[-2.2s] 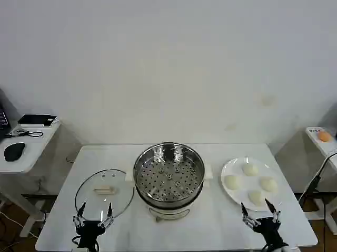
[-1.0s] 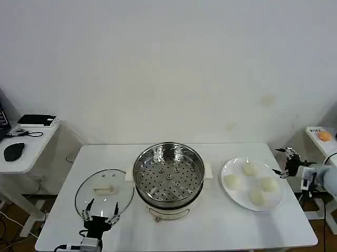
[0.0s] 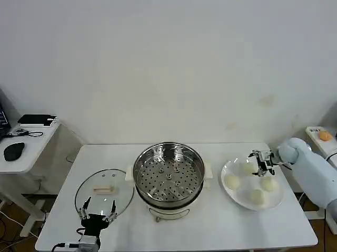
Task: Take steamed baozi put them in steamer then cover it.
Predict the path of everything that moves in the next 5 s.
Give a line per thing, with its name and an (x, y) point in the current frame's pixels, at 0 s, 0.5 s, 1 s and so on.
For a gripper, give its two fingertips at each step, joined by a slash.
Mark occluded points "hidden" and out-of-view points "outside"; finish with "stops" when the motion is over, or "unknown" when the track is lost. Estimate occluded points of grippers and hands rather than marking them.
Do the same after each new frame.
white baozi: (251, 169) (250, 169) (250, 160) (236, 138) (208, 125) (188, 139) (168, 153) (165, 157) (160, 159) stops
robot's left gripper: (94, 195)/(115, 198) (93, 196)/(114, 199) (93, 197)/(114, 199) (91, 197)/(112, 199) (85, 198)/(106, 200) (79, 196)/(100, 198) (76, 197)/(98, 198) (75, 197)/(97, 197) (78, 195)/(100, 196) (81, 189)/(103, 190) (72, 185)/(94, 187)
robot's right gripper: (250, 175)/(247, 161) (251, 175)/(248, 164) (252, 167)/(249, 156) (230, 137)/(227, 125) (191, 131)/(185, 119) (177, 155)/(167, 146) (174, 160)/(162, 155) (172, 161)/(156, 159) (180, 148)/(163, 144) (222, 144)/(210, 130) (242, 182)/(235, 165)

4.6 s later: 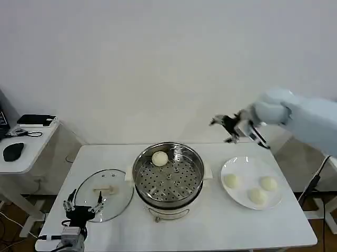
white baozi: (232, 182) (232, 182) (232, 182) (232, 181) (232, 178) (231, 164) (214, 143) (175, 147) (152, 170) (149, 176) (149, 176)
robot's left gripper: (79, 187)/(101, 189) (70, 185)/(93, 186) (66, 187)/(89, 188) (65, 187)/(88, 188) (65, 188)/(88, 189) (67, 187)/(89, 188) (68, 185)/(90, 186) (62, 185)/(85, 186) (59, 186)/(83, 186) (59, 186)/(83, 186) (63, 186)/(86, 187)
robot's right gripper: (229, 152)/(219, 137) (244, 187)/(237, 170) (239, 189)/(234, 173) (233, 189)/(228, 174) (230, 186)/(228, 177) (236, 170)/(233, 160) (208, 143)/(205, 132) (164, 158)/(162, 146) (149, 181)/(148, 169) (147, 187)/(145, 169) (165, 167)/(161, 149)

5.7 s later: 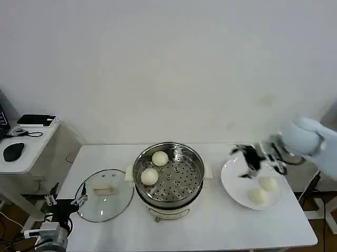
white baozi: (257, 197) (257, 197) (257, 197) (257, 196) (258, 191) (258, 184) (243, 161) (204, 149) (176, 167) (171, 181) (171, 185)
white baozi: (269, 184) (269, 184) (269, 184) (269, 184) (271, 185) (274, 188) stops
white round plate: (252, 183) (252, 183) (252, 183) (252, 183) (254, 182) (258, 182) stops
robot's left gripper: (61, 180)/(84, 180) (62, 182)/(85, 181) (60, 181)/(83, 180) (60, 183)/(83, 182) (61, 183)/(84, 182) (63, 183)/(86, 182) (61, 182)/(84, 181) (58, 183)/(82, 182) (55, 184)/(78, 182) stops
robot's right gripper: (243, 182)/(236, 163) (271, 200)/(261, 182) (269, 205)/(260, 188) (261, 204)/(254, 187) (257, 203)/(252, 191) (260, 198)/(255, 186) (243, 165)/(239, 153) (199, 153)/(192, 140) (177, 180)/(167, 169) (177, 194)/(163, 186) (181, 193)/(164, 183)

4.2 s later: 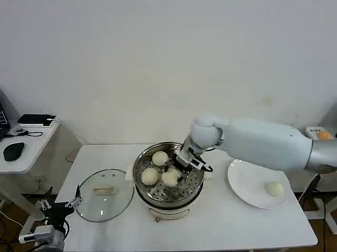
white baozi: (171, 178) (171, 182) (172, 187) (172, 191) stops
white baozi: (275, 189) (275, 189) (275, 189) (275, 189) (275, 189) (275, 189) (275, 189) (275, 188) (274, 185) (245, 173) (207, 160)
robot's left gripper: (54, 184)/(78, 183) (53, 185)/(77, 183) (53, 184)/(77, 182) (59, 181)/(82, 180) (62, 180)/(84, 180) (61, 180)/(84, 180) (60, 181)/(83, 181) (60, 182)/(82, 181) (61, 181)/(84, 181) (59, 180)/(82, 179) (57, 181)/(80, 180)
robot's right gripper: (176, 188)/(164, 178) (180, 197)/(163, 188) (181, 185)/(165, 174) (212, 162)/(204, 145) (264, 176)/(259, 159) (285, 194)/(282, 177) (281, 198)/(279, 181) (275, 196)/(275, 184) (274, 192)/(273, 183) (258, 167)/(258, 157) (210, 145)/(209, 135)

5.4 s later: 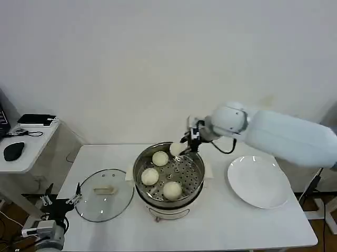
white baozi: (177, 149) (180, 163) (181, 168) stops
robot's left gripper: (55, 181)/(79, 180) (54, 182)/(77, 181) (55, 182)/(78, 181) (56, 182)/(79, 181) (60, 182)/(83, 182) (62, 182)/(85, 184) (77, 179)/(91, 189) (95, 185)/(101, 196) (102, 182)/(106, 194) (105, 175)/(108, 187) (108, 179)/(108, 179)
robot's right gripper: (178, 156)/(178, 145) (179, 169)/(180, 159) (181, 177)/(181, 160) (178, 171)/(179, 153) (162, 141)/(170, 123) (200, 126)/(218, 116) (260, 150)/(281, 146) (269, 163)/(292, 161) (269, 170)/(293, 168) (269, 174)/(292, 173) (269, 174)/(292, 173)

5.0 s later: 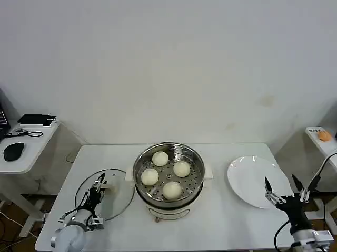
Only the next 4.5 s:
glass lid with cream handle: (104, 195) (92, 187) (79, 178) (91, 168) (118, 167) (141, 169) (152, 169) (164, 169) (169, 171) (169, 172)
robot's left gripper: (108, 179)/(108, 179) (103, 177)/(103, 177) (85, 162)/(85, 162) (89, 148)/(89, 148) (118, 148)/(118, 148) (145, 150)/(145, 150) (163, 147)/(163, 147) (173, 151)/(173, 151) (174, 153)/(174, 153) (175, 147)/(176, 160)
robot's right gripper: (269, 174)/(292, 173) (265, 172)/(288, 170) (257, 171)/(280, 169) (249, 174)/(270, 170) (235, 177)/(256, 172) (228, 178)/(248, 172) (224, 180)/(244, 174) (222, 182)/(242, 175) (221, 183)/(240, 176) (219, 183)/(238, 177)

